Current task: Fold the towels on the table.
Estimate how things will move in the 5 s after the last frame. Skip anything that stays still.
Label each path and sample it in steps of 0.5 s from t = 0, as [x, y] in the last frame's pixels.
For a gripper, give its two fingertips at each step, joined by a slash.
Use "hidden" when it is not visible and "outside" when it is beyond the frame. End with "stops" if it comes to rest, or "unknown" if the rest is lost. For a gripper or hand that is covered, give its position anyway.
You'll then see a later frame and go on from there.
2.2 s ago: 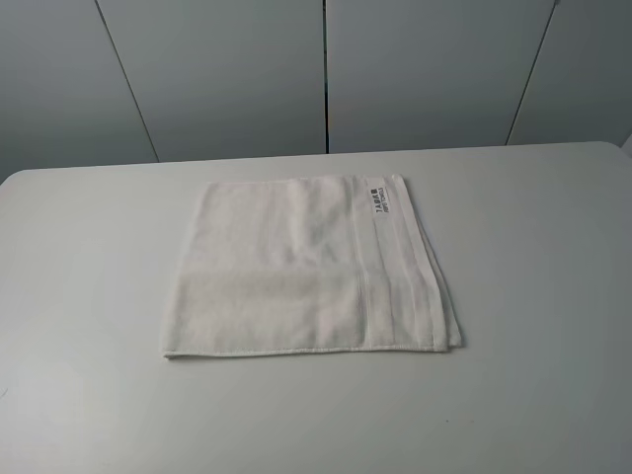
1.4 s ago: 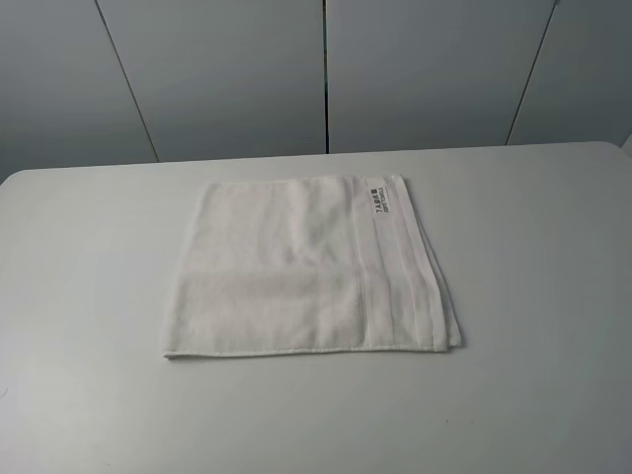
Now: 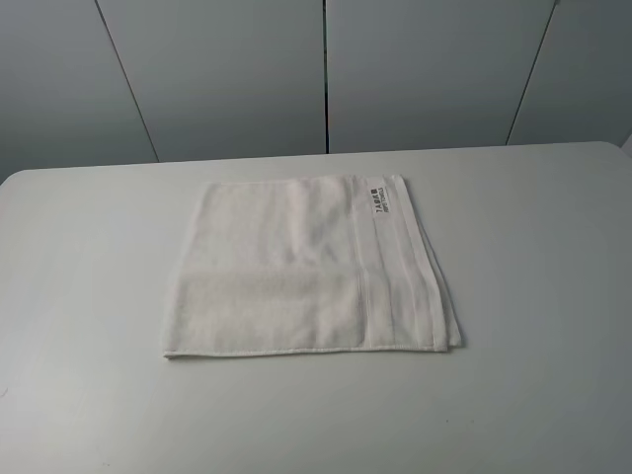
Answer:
left gripper: outside outside [100, 278]/[75, 227] [138, 339]/[136, 281] [158, 351]/[160, 293] [166, 358]/[170, 299] [174, 364]/[178, 305] [181, 370]/[186, 311] stops
right gripper: outside [561, 168]/[600, 154] [451, 271]/[477, 210] [432, 339]/[429, 266] [431, 369]/[425, 296] [441, 393]/[432, 315] [438, 386]/[430, 314] [436, 379]/[429, 312] [437, 374]/[428, 313] [438, 371]/[428, 315] [433, 358]/[427, 320]

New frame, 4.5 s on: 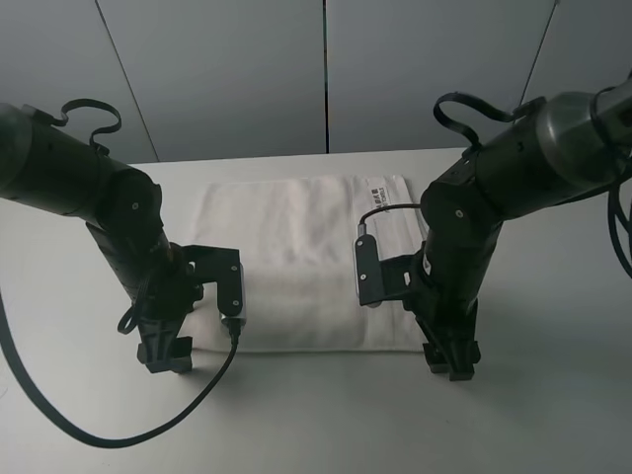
white towel: [308, 269] [309, 269] [310, 269] [311, 269] [312, 266] [311, 267] [308, 268] [309, 260] [310, 253] [310, 235] [310, 220]
left gripper: [185, 369]/[189, 311] [185, 369]/[189, 312] [186, 368]/[189, 313] [188, 359]/[189, 317] [191, 331]/[191, 324] [190, 330]/[190, 324] [184, 327]/[184, 321] [179, 302]/[179, 296] [174, 277]/[175, 271] [179, 228]/[179, 221] [180, 189]/[180, 182]
right gripper: [438, 371]/[429, 315] [433, 358]/[427, 320] [429, 345]/[425, 324] [424, 335]/[423, 328] [423, 334]/[422, 327] [419, 337]/[418, 330] [416, 330]/[415, 323] [420, 301]/[420, 293] [425, 272]/[425, 264] [411, 215]/[412, 207] [414, 192]/[415, 185]

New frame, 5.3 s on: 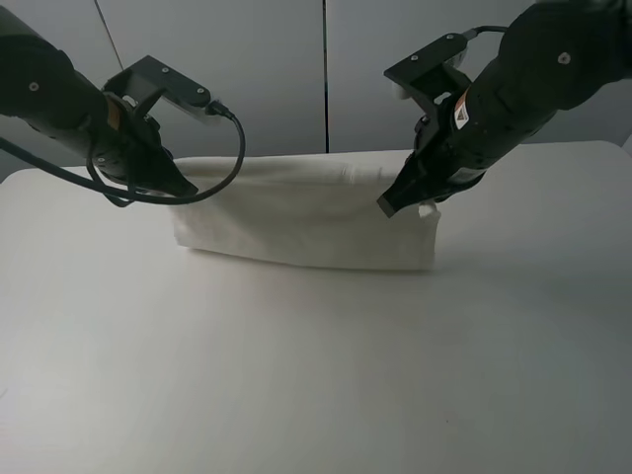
white towel: [306, 213] [301, 231] [301, 238] stops
left gripper: [175, 181]/[174, 174] [171, 198]/[177, 187] [164, 205]/[180, 188] [116, 183]/[168, 183] [136, 202]/[189, 205] [154, 228]/[203, 232] [157, 234]/[205, 239] [157, 234]/[205, 239] [157, 234]/[205, 239] [154, 234]/[202, 239] [141, 236]/[191, 239]
right gripper: [410, 183]/[411, 175] [411, 213]/[393, 184] [404, 222]/[395, 184] [401, 202]/[463, 186] [394, 229]/[467, 222] [378, 243]/[448, 241] [370, 246]/[436, 245] [368, 243]/[433, 242] [368, 243]/[433, 241] [369, 249]/[432, 247] [372, 249]/[429, 246]

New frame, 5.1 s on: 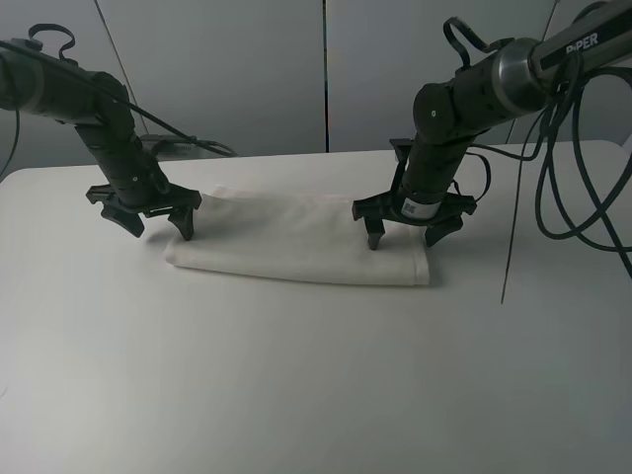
white towel: [301, 238] [301, 238] [300, 238] [291, 239] [283, 229] [253, 214] [241, 209] [237, 210] [233, 210] [233, 217] [238, 229]
left gripper: [138, 236]/[189, 239] [141, 239]/[190, 242] [143, 240]/[192, 242] [142, 239]/[190, 241] [142, 239]/[190, 241] [142, 239]/[190, 241] [142, 239]/[190, 241] [142, 238]/[190, 241] [127, 222]/[175, 228] [96, 205]/[147, 213] [63, 195]/[117, 203]
right gripper: [373, 249]/[429, 246] [374, 250]/[426, 246] [381, 247]/[389, 243] [359, 242]/[366, 237] [340, 202]/[347, 199] [276, 160]/[282, 162] [252, 145]/[259, 147] [232, 150]/[239, 153] [228, 149]/[234, 152] [214, 132]/[238, 151] [193, 104]/[245, 150]

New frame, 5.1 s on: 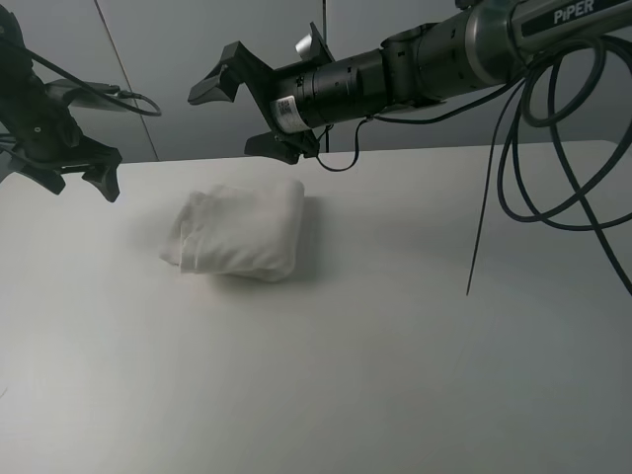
left gripper: [58, 194]/[113, 201] [24, 161]/[84, 172] [0, 138]/[64, 152] outside outside outside outside outside outside outside outside
right gripper: [190, 100]/[246, 150] [233, 105]/[295, 120] [298, 93]/[369, 75] [410, 82]/[488, 54] [524, 186]/[578, 175] [625, 299]/[630, 286] outside outside outside outside outside

